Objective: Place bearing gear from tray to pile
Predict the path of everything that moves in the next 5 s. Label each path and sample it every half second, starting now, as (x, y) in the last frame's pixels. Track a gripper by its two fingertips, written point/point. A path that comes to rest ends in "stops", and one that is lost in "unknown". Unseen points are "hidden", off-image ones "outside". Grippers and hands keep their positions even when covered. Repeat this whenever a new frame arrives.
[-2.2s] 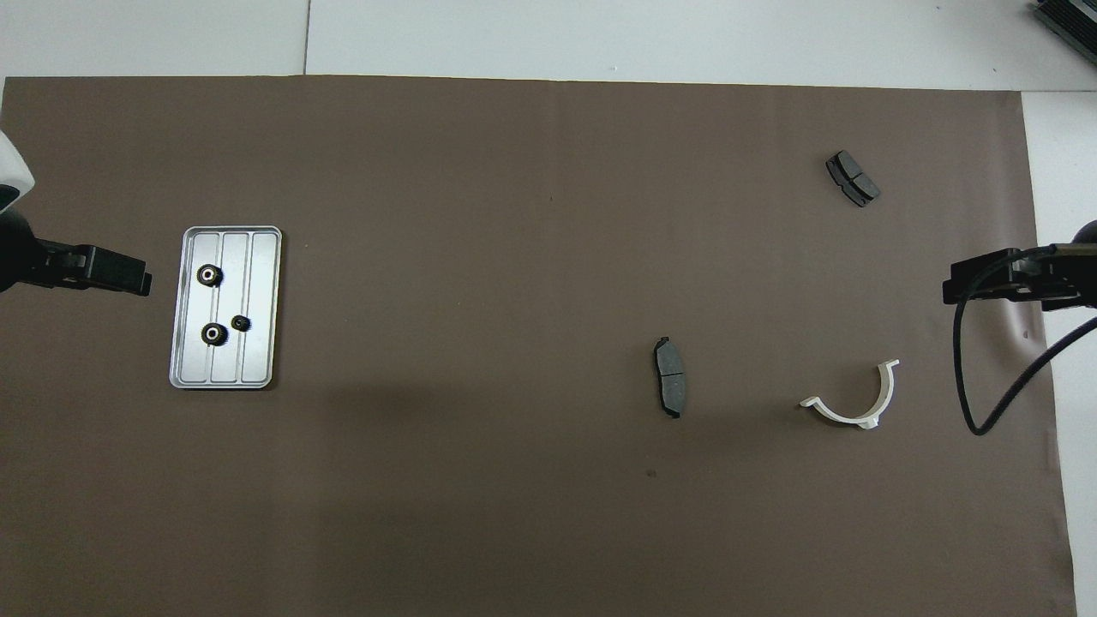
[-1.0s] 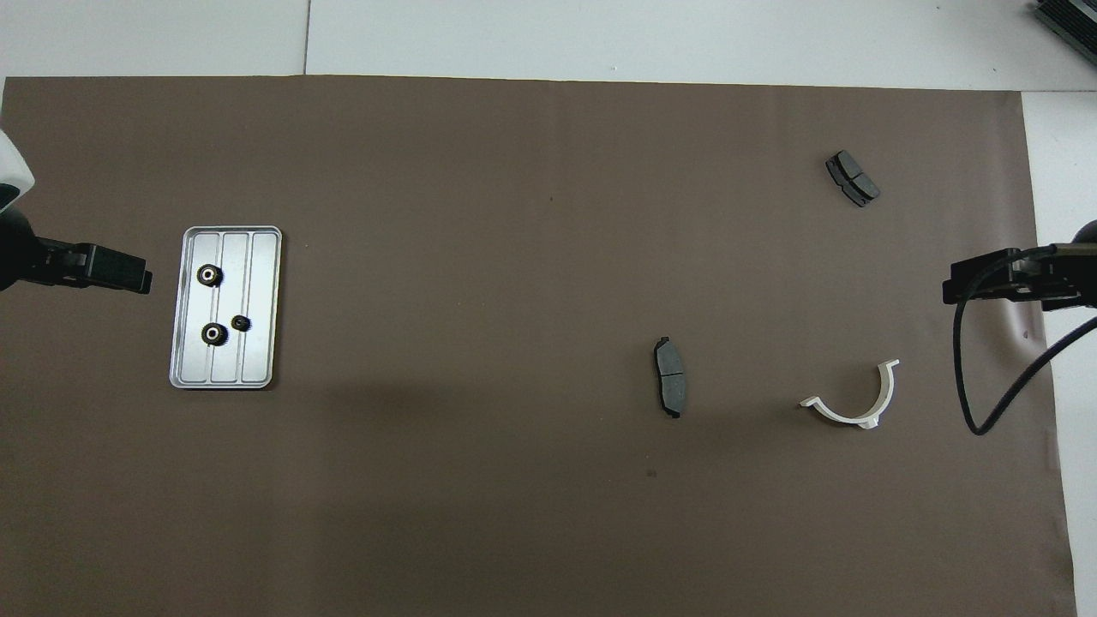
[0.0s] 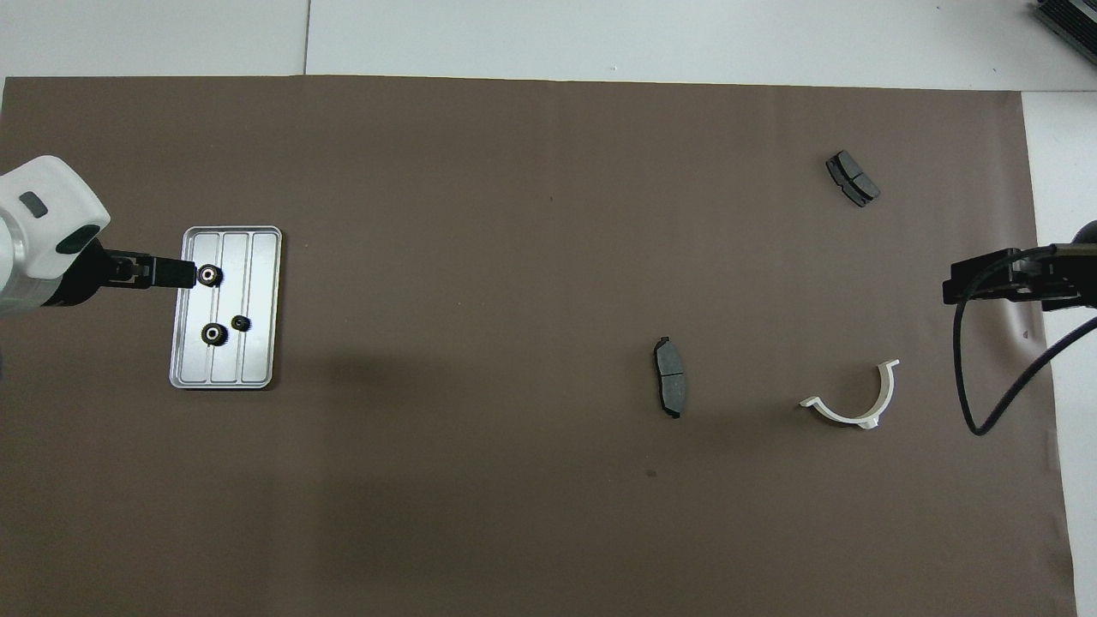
black bearing gear: (214, 334) (214, 334) (214, 334) (214, 334) (214, 334) (214, 334) (214, 334) (215, 334) (215, 331) (234, 308) (331, 267)
robot's left gripper: (185, 272)/(105, 267) (224, 280)/(152, 275) (240, 289)/(173, 286) (239, 304)/(176, 303) (226, 324)/(174, 325) (219, 326)/(175, 328) (219, 325)/(180, 328) (223, 325)/(185, 329) (219, 327)/(197, 330) (216, 298)/(193, 300) (333, 259)/(309, 258)

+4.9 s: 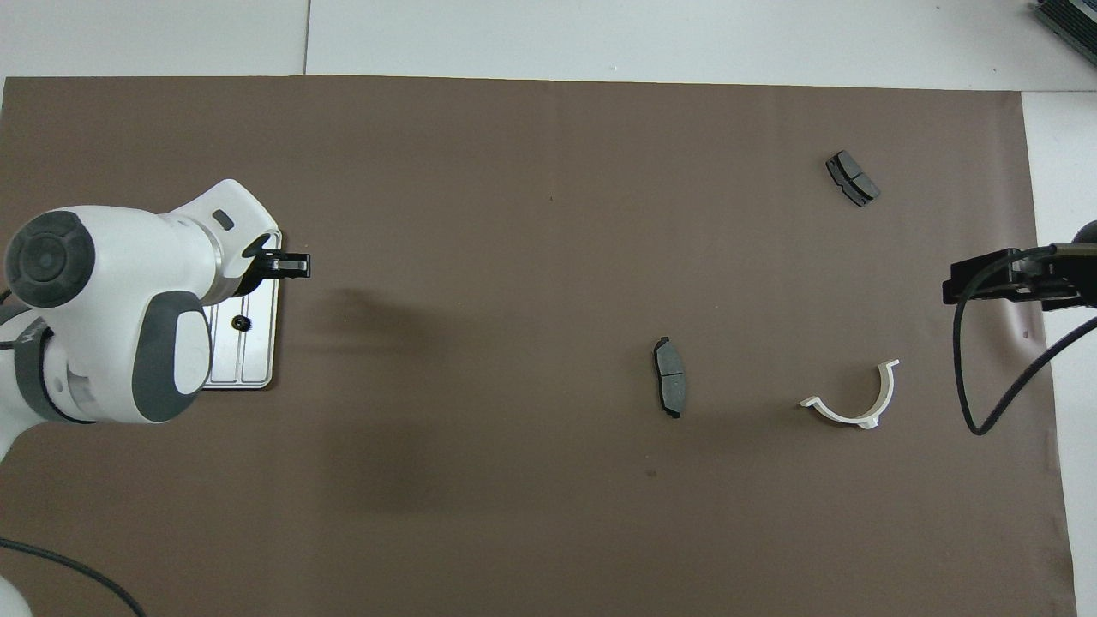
black bearing gear: (302, 266) (449, 271) hidden hidden hidden (535, 276) (535, 276) (535, 276) (535, 276) (535, 276) hidden
robot's left gripper: (306, 260)/(282, 259) (447, 265)/(424, 264) (542, 269)/(520, 268) (550, 264)/(528, 264) (561, 264)/(508, 264) (489, 239)/(425, 243) (352, 235)/(286, 241) (279, 255)/(216, 261) (258, 293)/(197, 299) (258, 310)/(213, 315) (245, 312)/(229, 314)
robot's right gripper: (1045, 298)/(951, 291) (1045, 298)/(951, 291) (1045, 298)/(951, 291) (1045, 298)/(951, 291) (1045, 298)/(951, 291) (1045, 298)/(951, 291) (1091, 285)/(995, 277) (941, 244)/(850, 246) (724, 227)/(648, 235) (576, 266)/(514, 273) (565, 260)/(511, 269)

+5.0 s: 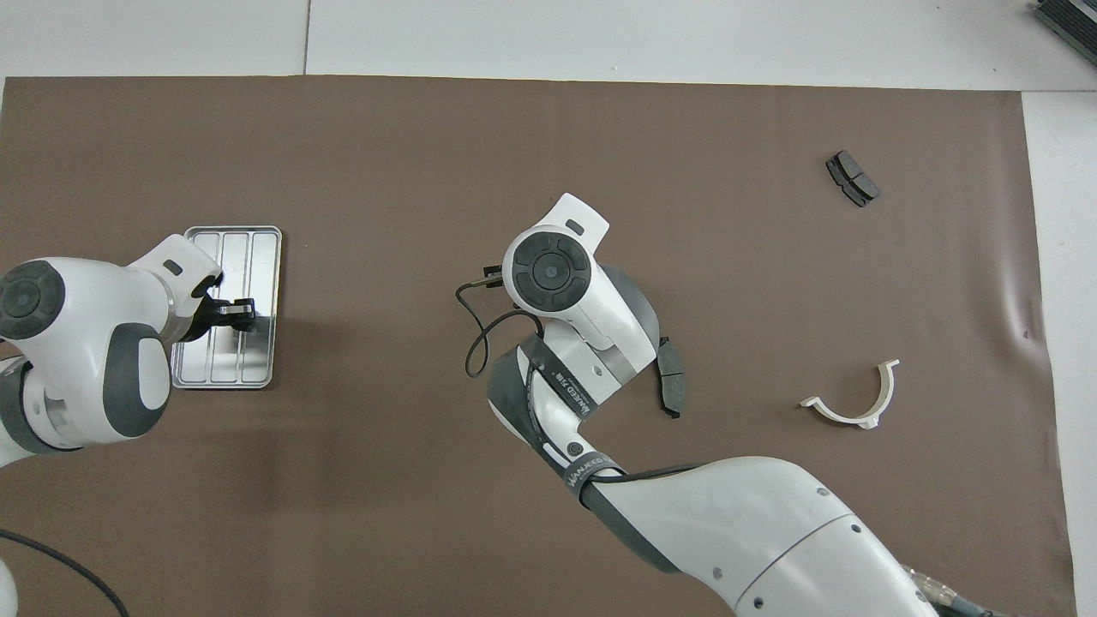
small black bearing gear: (240, 322) (231, 303) (262, 269) (348, 266) hidden hidden hidden (540, 269) hidden hidden hidden
robot's left gripper: (245, 312)/(228, 314) (237, 295)/(222, 297) (267, 257)/(251, 259) (347, 254)/(331, 254) (483, 257)/(468, 258) (547, 257)/(533, 259) (570, 263)/(514, 269) (479, 233)/(418, 243) (329, 229)/(263, 234) (242, 236)/(177, 237) (221, 253)/(158, 259)
robot's right gripper: (566, 262)/(510, 270) (556, 269)/(513, 277) (544, 271)/(523, 275) (628, 220)/(603, 222) (805, 228)/(781, 232) (849, 258)/(827, 262) (861, 254)/(814, 261) (773, 226)/(710, 235) (621, 232)/(556, 237) (575, 259)/(519, 267) (551, 263)/(531, 267)

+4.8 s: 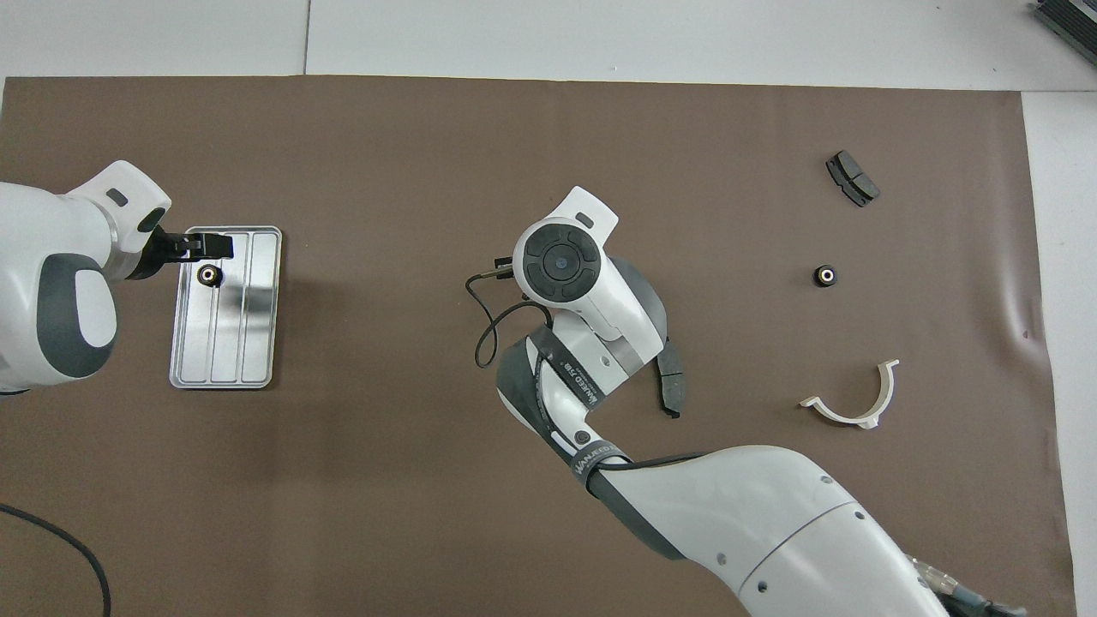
black bearing gear: (209, 274) (209, 274) (209, 274) (209, 270) (234, 238) hidden hidden hidden hidden hidden hidden
robot's left gripper: (222, 248)/(158, 253) (231, 263)/(171, 268) (229, 269)/(186, 273) (220, 265)/(198, 267) (236, 229)/(212, 230) (404, 243)/(381, 242) (523, 254)/(501, 255) (567, 260)/(533, 261) (518, 245)/(456, 248) (367, 256)/(297, 254) (219, 263)/(143, 260)
robot's right gripper: (561, 258)/(530, 263) (549, 267)/(528, 271) (550, 269)/(529, 272) (553, 256)/(539, 258) (712, 200)/(696, 200) (767, 208)/(753, 209) (775, 206)/(748, 208) (780, 203)/(716, 203) (691, 228)/(626, 227) (595, 263)/(534, 271) (578, 253)/(524, 264)

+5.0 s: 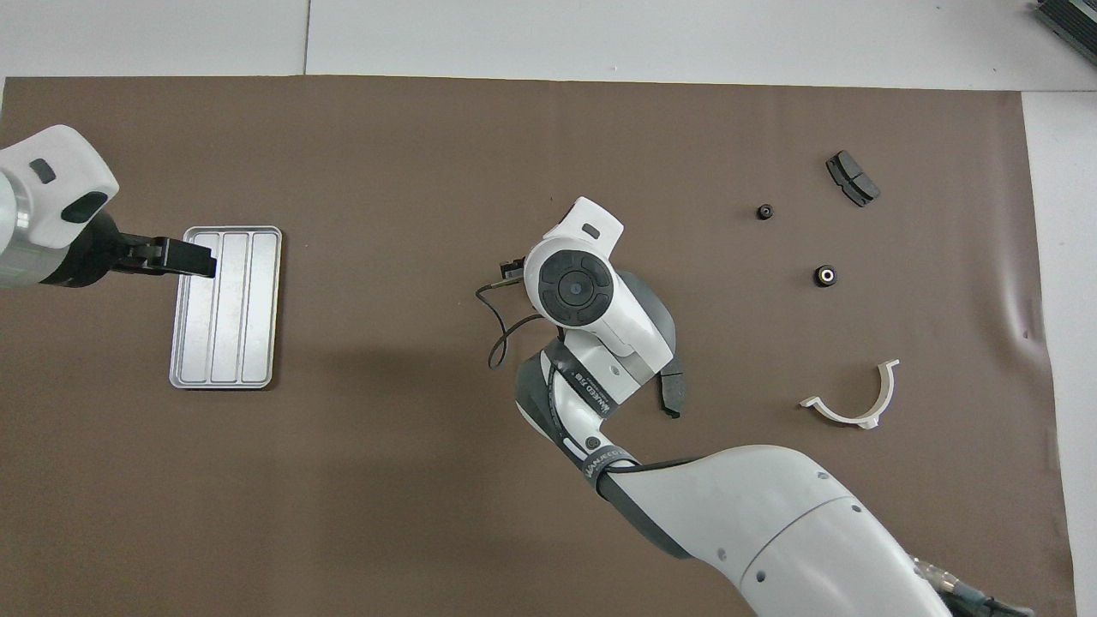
robot's left gripper: (207, 265)/(131, 261) (121, 253)/(34, 251) (99, 265)/(8, 262) (96, 274)/(4, 272) (99, 274)/(8, 272) (120, 277)/(28, 271) (125, 286)/(32, 277) (126, 297)/(34, 289) (106, 303)/(10, 294) stops
robot's right gripper: (577, 253)/(524, 264) (572, 258)/(531, 266) (568, 260)/(534, 267) (564, 258)/(543, 262) (703, 221)/(679, 223) (813, 285)/(791, 288) (802, 306)/(764, 309) (868, 241)/(802, 236) (992, 233)/(912, 223) outside/(1038, 266) outside/(1026, 271)

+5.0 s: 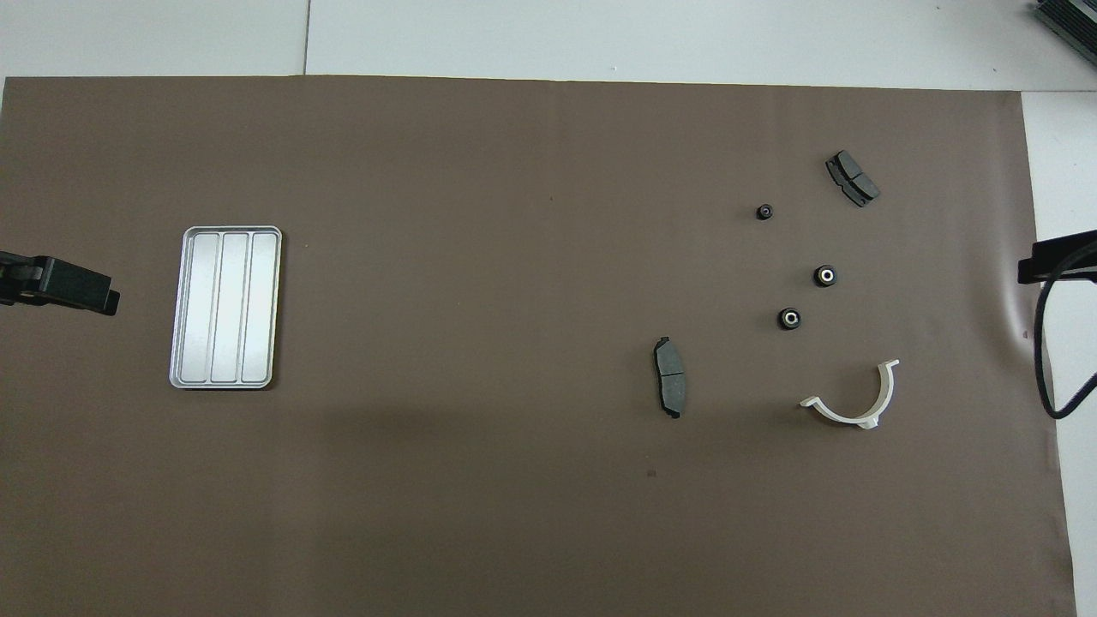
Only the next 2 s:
robot's right gripper: outside/(1029, 270) (1058, 287)/(964, 280) (1054, 287)/(960, 278) (1065, 299)/(970, 289) (1071, 308)/(975, 298)

